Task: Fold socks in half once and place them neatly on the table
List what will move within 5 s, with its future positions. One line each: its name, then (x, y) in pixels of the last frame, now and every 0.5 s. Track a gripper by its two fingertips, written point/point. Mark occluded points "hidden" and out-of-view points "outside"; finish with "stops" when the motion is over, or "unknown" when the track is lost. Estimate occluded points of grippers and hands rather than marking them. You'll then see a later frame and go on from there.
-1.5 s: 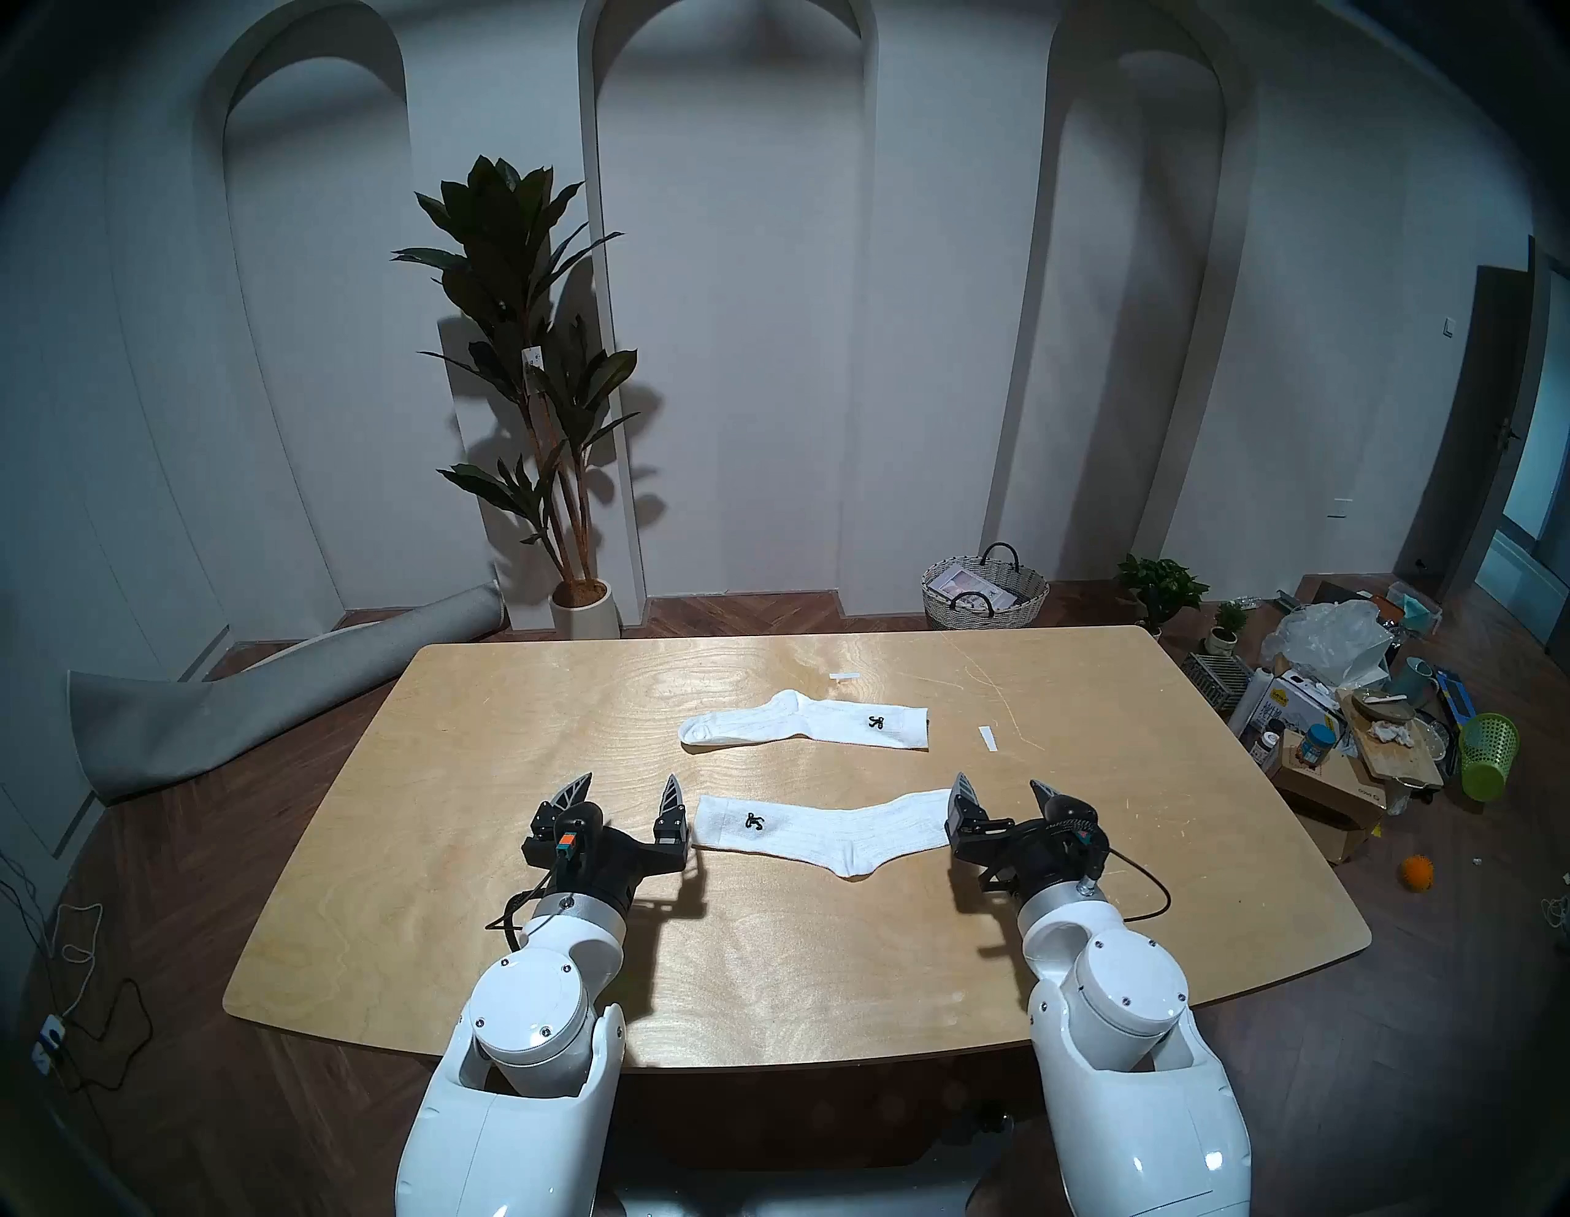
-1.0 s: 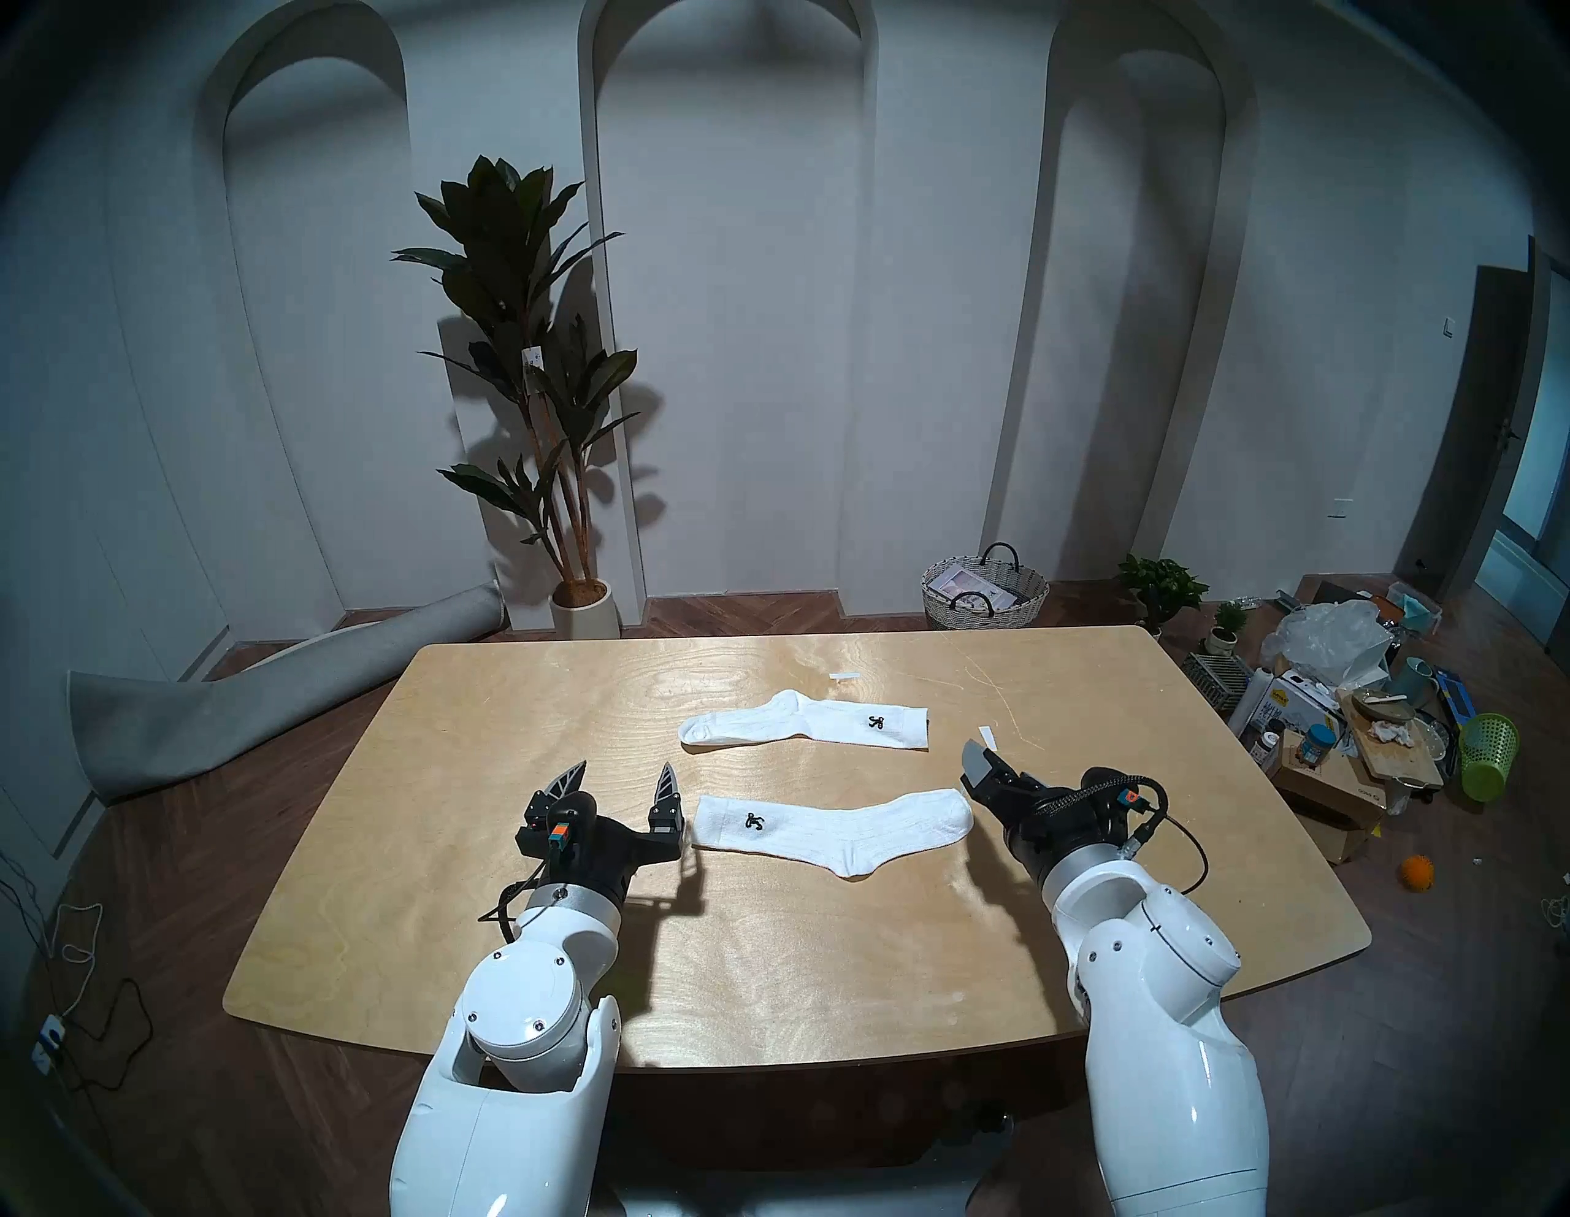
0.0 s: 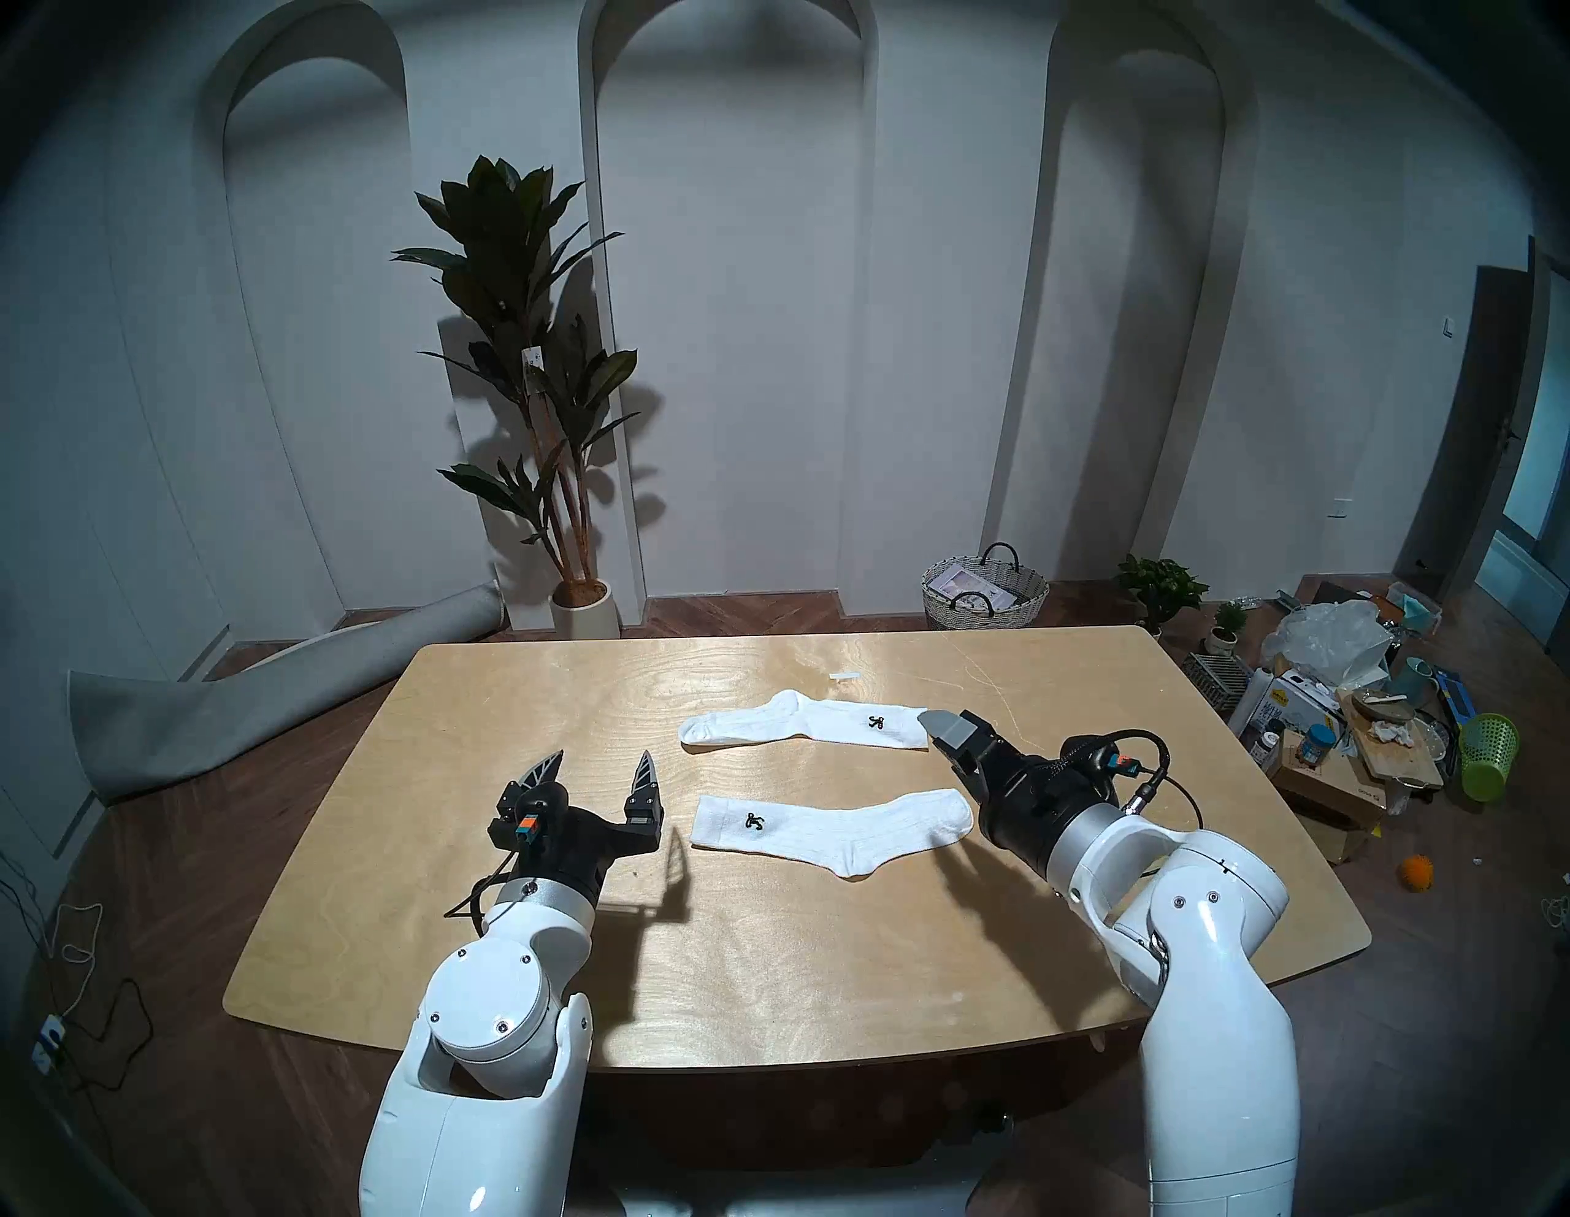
robot's left gripper: (567, 754)/(644, 755) (574, 755)/(651, 756) (559, 755)/(635, 756) (561, 755)/(637, 756) (563, 756)/(640, 754) (560, 772)/(638, 768) (546, 779)/(627, 771) (519, 777)/(600, 762) stops
robot's right gripper: (950, 764)/(920, 715) (962, 759)/(951, 696) (969, 752)/(979, 681) (1009, 746)/(1026, 672) (987, 769)/(1003, 698) (964, 755)/(975, 688) (942, 750)/(947, 685) (939, 763)/(945, 698) (930, 760)/(935, 697) (927, 753)/(928, 691) (929, 747)/(926, 686)

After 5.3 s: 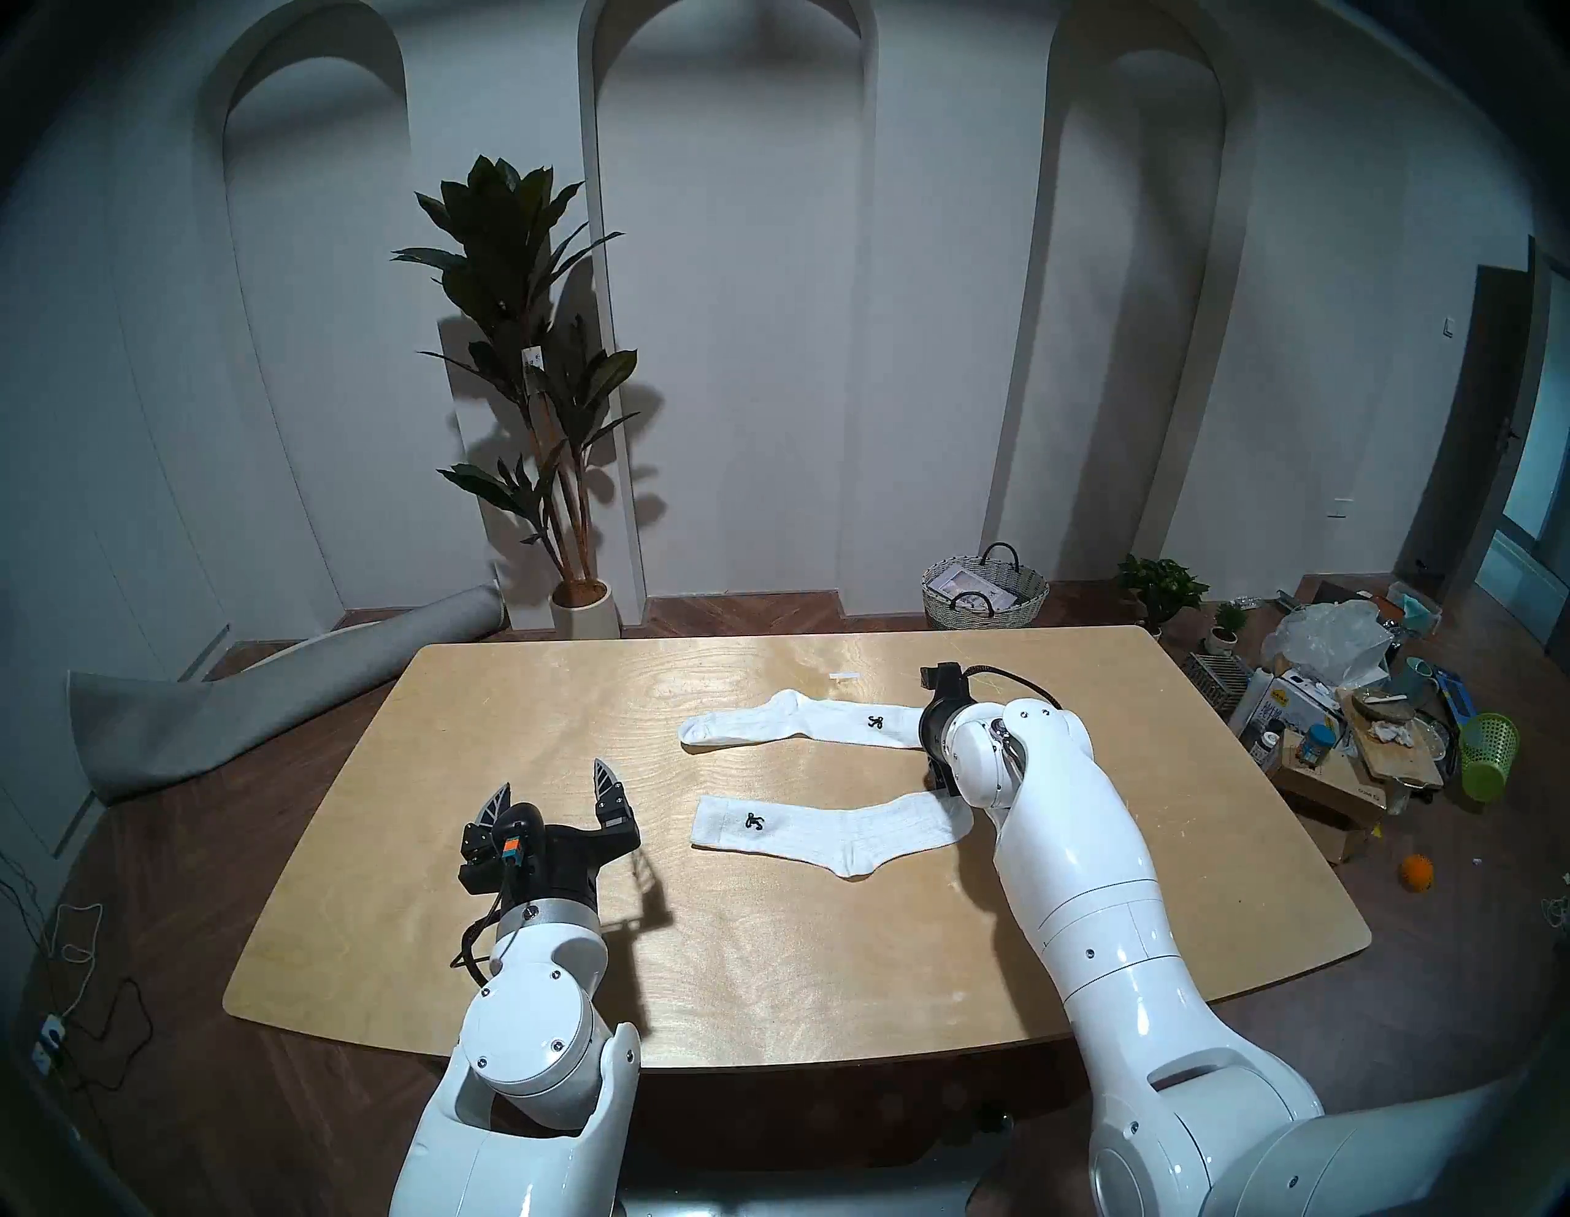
white sock with black logo: (805, 721) (800, 719) (795, 719) (799, 719) (793, 717) (784, 716) (774, 715) (757, 719) stops
robot's left gripper: (514, 786)/(594, 765) (507, 789)/(587, 766) (500, 797)/(579, 774) (498, 801)/(577, 777) (499, 799)/(578, 774) (463, 812)/(542, 782) (428, 835)/(507, 797) (413, 850)/(493, 807) (404, 855)/(484, 811) (389, 851)/(469, 806) (373, 860)/(453, 813)
robot's right gripper: (924, 746)/(921, 685) (915, 750)/(912, 692) (906, 768)/(898, 712) (909, 740)/(909, 738) (915, 687)/(915, 685) (849, 654)/(848, 652) (793, 649)/(792, 647) (751, 656)/(750, 655) (736, 677)/(734, 675) (725, 704)/(723, 702) (716, 713)/(704, 705)

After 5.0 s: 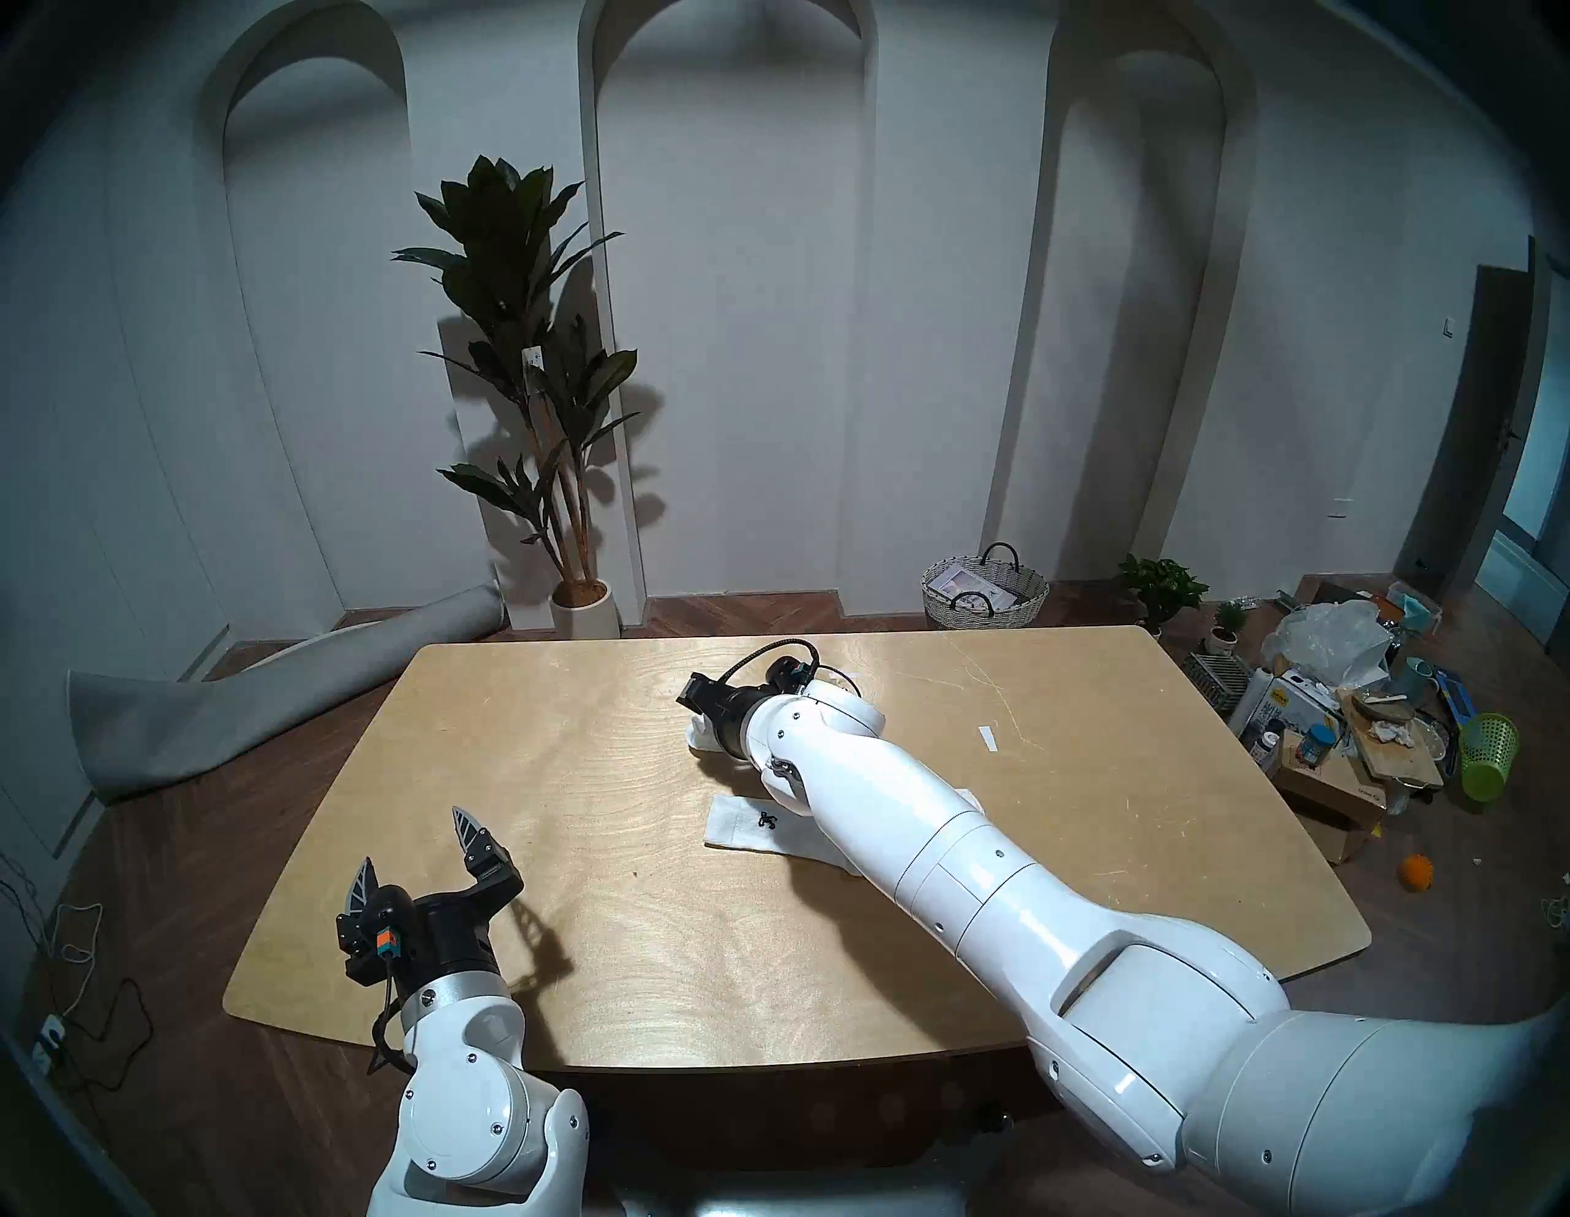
robot's left gripper: (373, 860)/(453, 813) (383, 848)/(464, 804) (446, 812)/(529, 779) (507, 810)/(591, 790) (537, 809)/(622, 807) (501, 788)/(585, 803) (511, 760)/(584, 799) (559, 750)/(601, 807) (578, 727)/(599, 785) stops
robot's right gripper: (716, 713)/(704, 705) (688, 717)/(642, 674) (713, 646)/(691, 583) (816, 617)/(815, 551) (939, 629)/(953, 565) (997, 647)/(1022, 585) (1051, 614)/(1080, 550) (1050, 617)/(1063, 545) (1116, 644)/(1091, 575) (1109, 638)/(1056, 592) (1107, 641)/(1050, 609)

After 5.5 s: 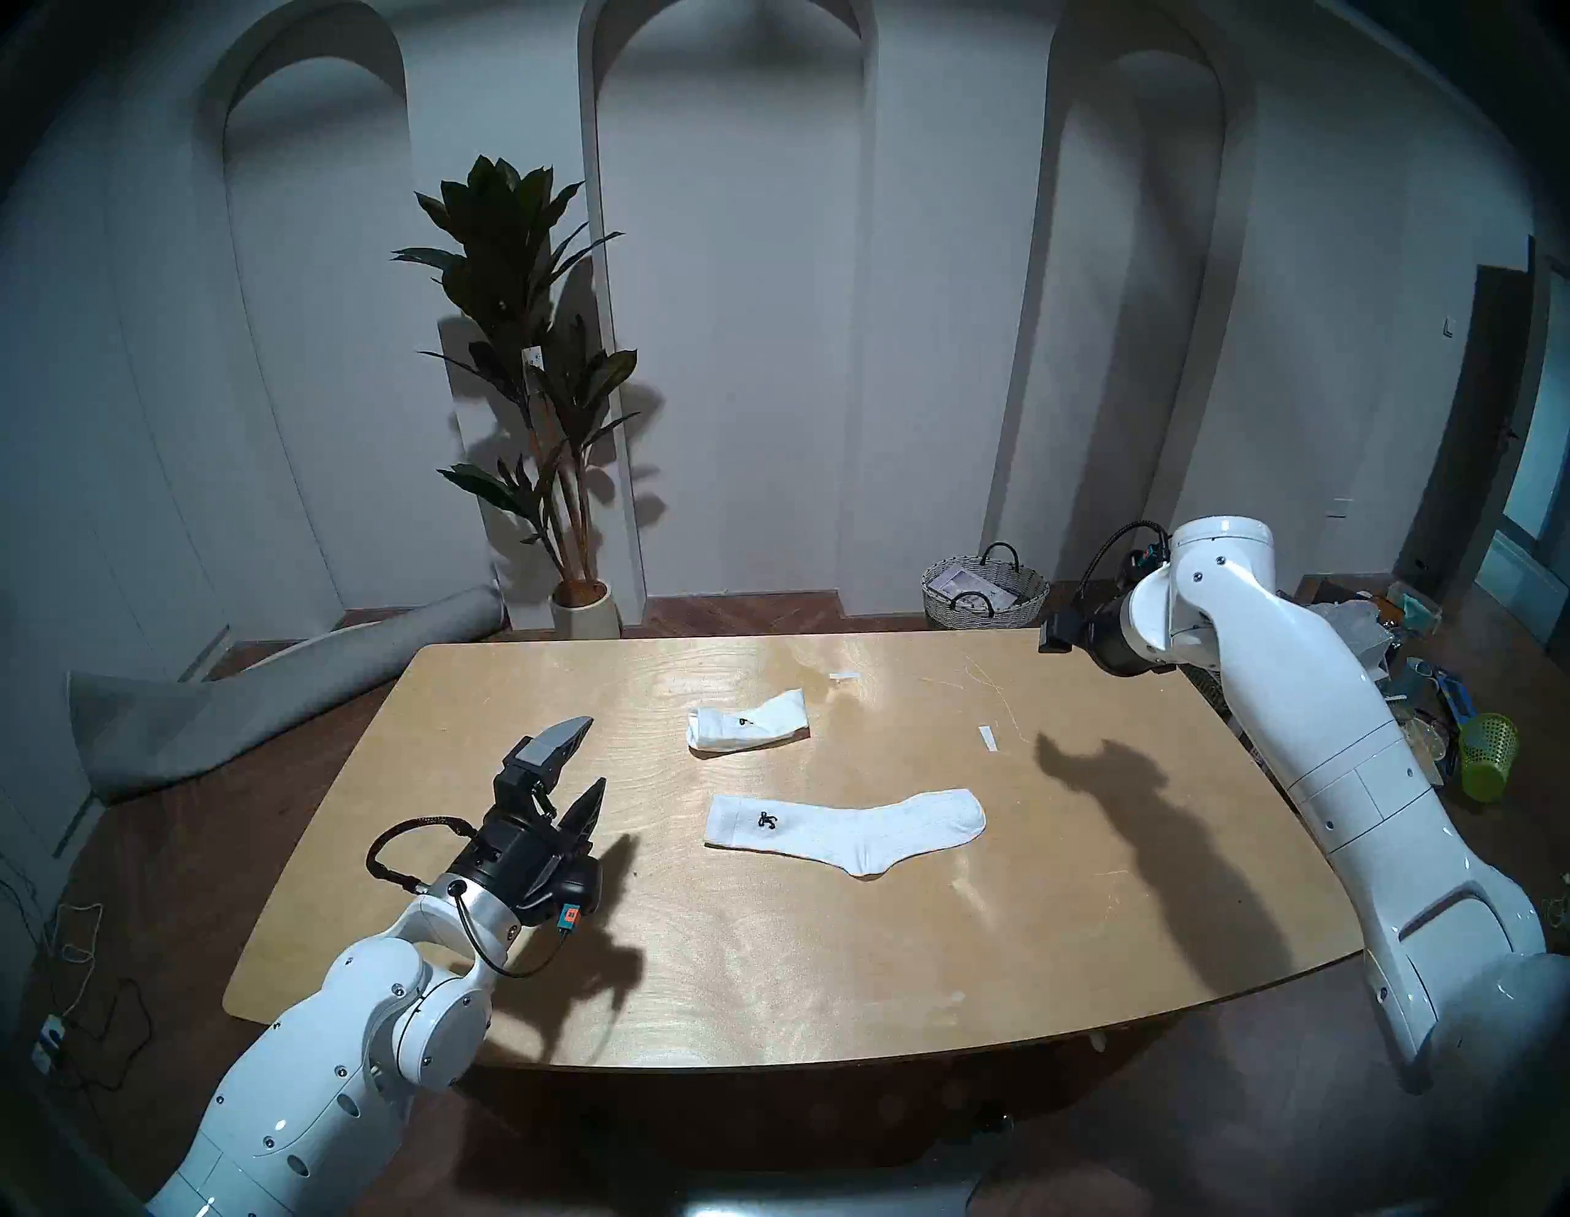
robot's left gripper: (589, 721)/(602, 777) (601, 723)/(613, 778) (608, 726)/(618, 782) (617, 721)/(626, 776) (638, 738)/(647, 797) (689, 774)/(689, 834) (696, 765)/(683, 823) (670, 746)/(652, 804) (669, 751)/(652, 813) (676, 767)/(659, 832) (690, 769)/(671, 834)
robot's right gripper: (1110, 662)/(1046, 649) (1137, 628)/(1069, 625) (1105, 580)/(1038, 577) (1094, 564)/(1029, 564) (1112, 548)/(1049, 551) (1143, 527)/(1081, 534) (1139, 511)/(1078, 522) (1115, 500)/(1055, 518) (1109, 491)/(1050, 515) (1109, 477)/(1050, 504) (1113, 468)/(1054, 495)

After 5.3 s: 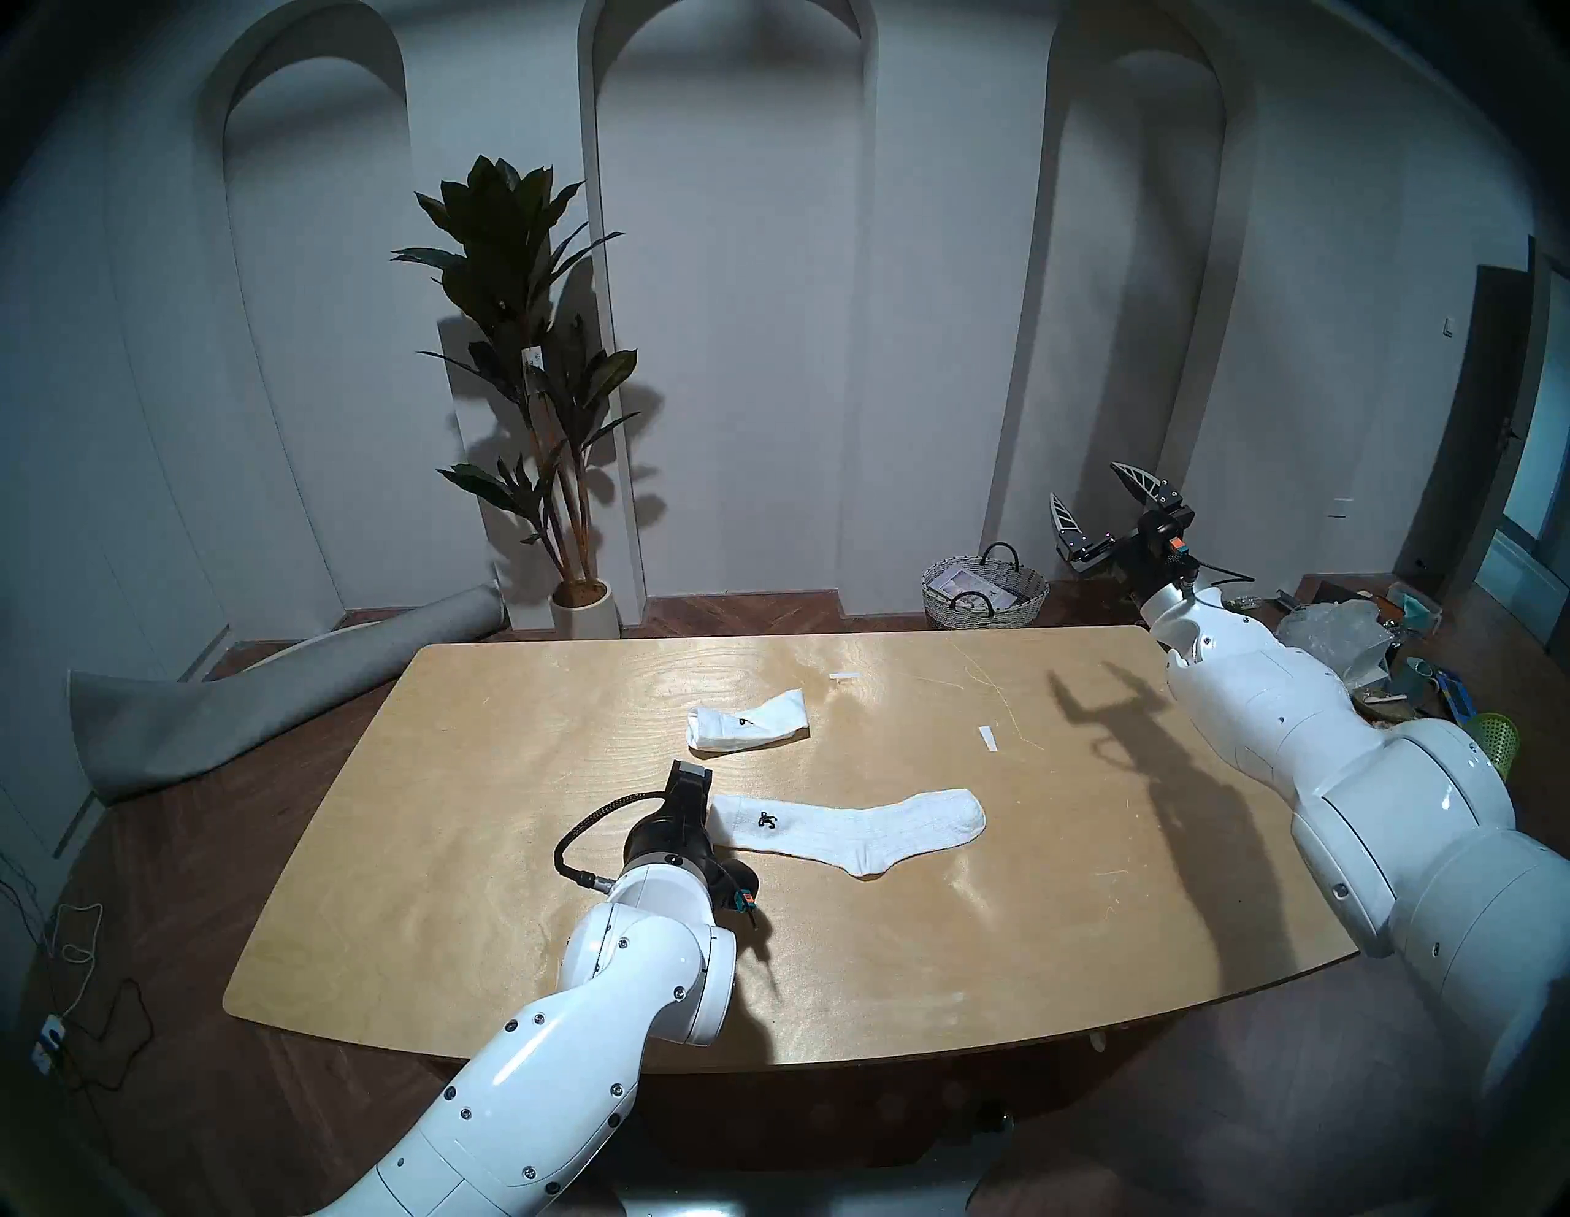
robot's left gripper: (689, 770)/(668, 835) (697, 767)/(674, 831) (701, 769)/(676, 832) (708, 773)/(679, 831) (708, 775)/(679, 834) (716, 779)/(689, 839) (725, 770)/(700, 829) (735, 773)/(711, 831) (721, 789)/(697, 849) (711, 806)/(691, 872) (740, 810)/(722, 876)
robot's right gripper: (1113, 463)/(1054, 491) (1104, 459)/(1046, 490) (1075, 378)/(1016, 412) (1090, 332)/(1029, 365) (1094, 325)/(1031, 357) (1092, 310)/(1028, 341) (1098, 302)/(1034, 333) (1101, 297)/(1036, 328) (1105, 288)/(1038, 318) (1110, 281)/(1043, 311) (1128, 278)/(1059, 308)

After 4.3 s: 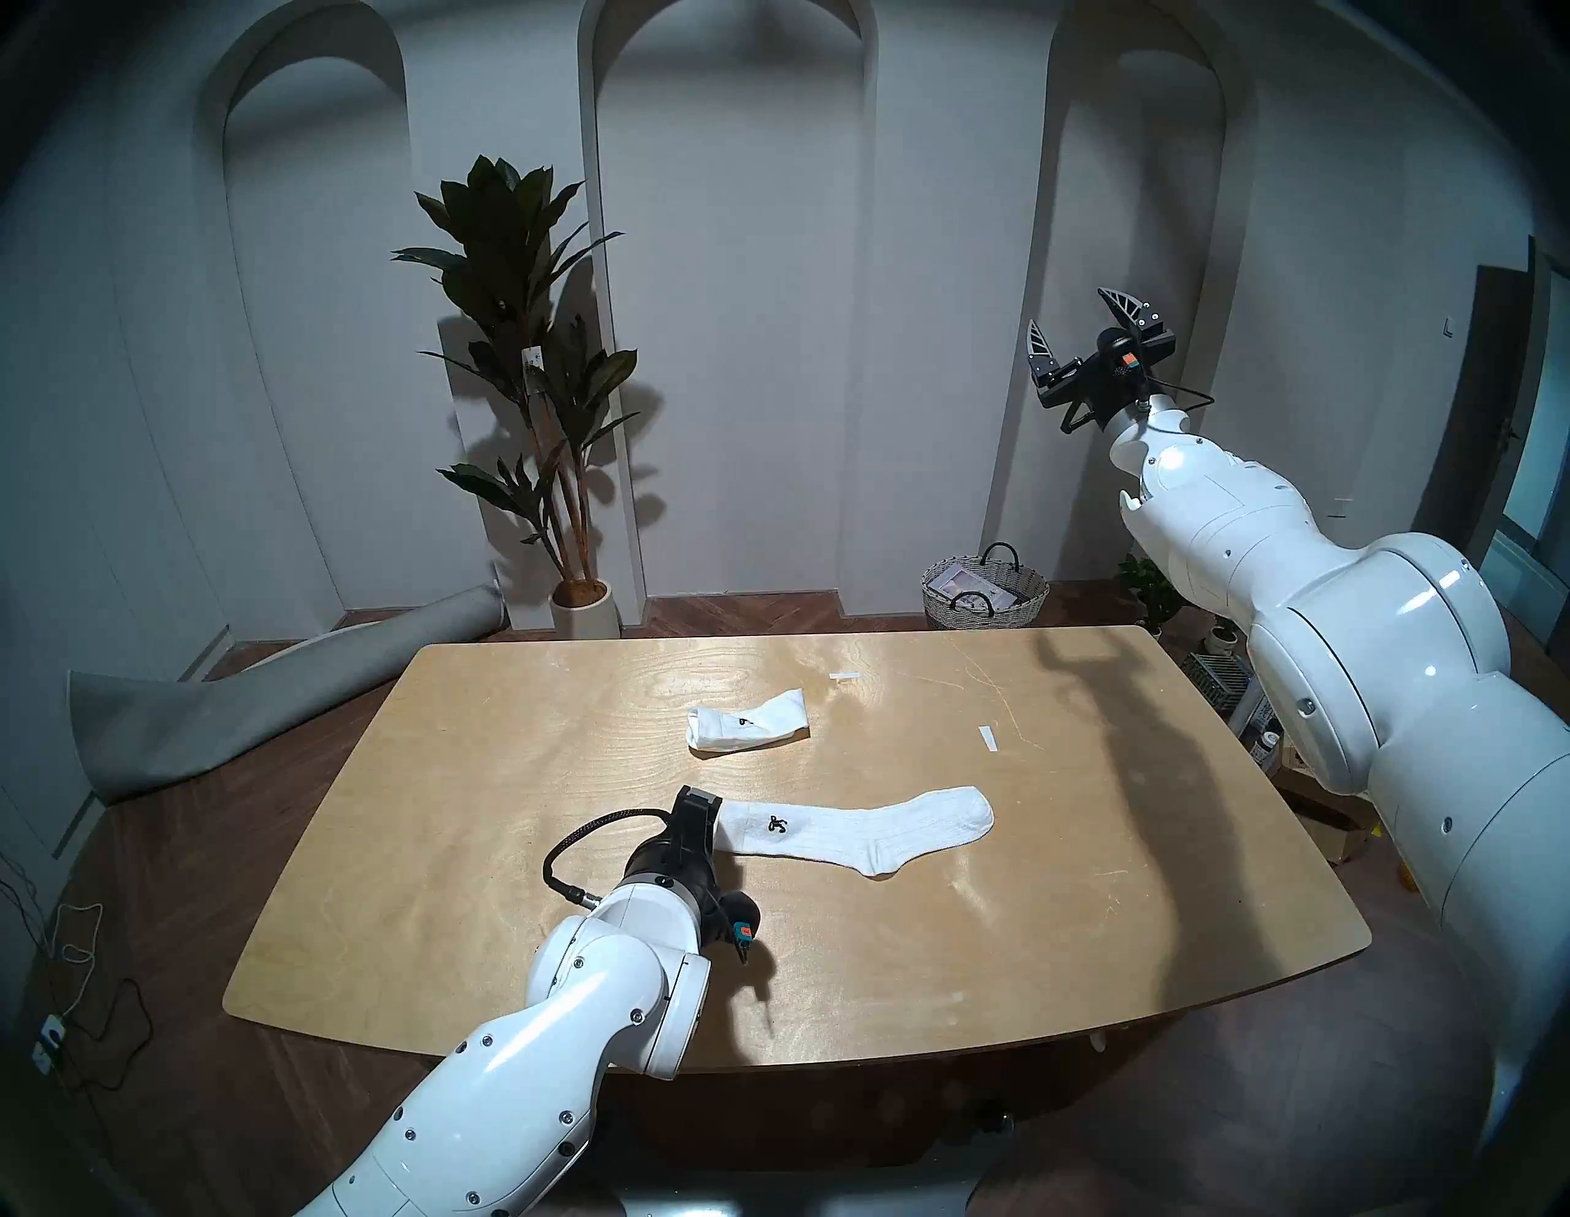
white sock with black logo: (856, 829) (856, 829) (856, 829) (856, 829) (856, 827) (857, 826) (858, 825) (817, 820) (762, 817) stops
robot's left gripper: (705, 799)/(683, 863) (731, 813)/(713, 881) (749, 799)/(730, 864) (757, 788)/(737, 851) (754, 774)/(734, 836) (749, 773)/(727, 830) (732, 803)/(727, 817) (706, 803)/(706, 805) (633, 803)/(632, 805) (618, 806)/(617, 807) (677, 782)/(676, 784)
robot's right gripper: (1106, 284)/(1039, 314) (1122, 279)/(1054, 309) (1136, 279)/(1068, 309) (1146, 281)/(1077, 310) (1149, 281)/(1080, 310) (1151, 280)/(1082, 308) (1146, 279)/(1077, 307) (1141, 279)/(1073, 308) (1128, 277)/(1060, 308) stops

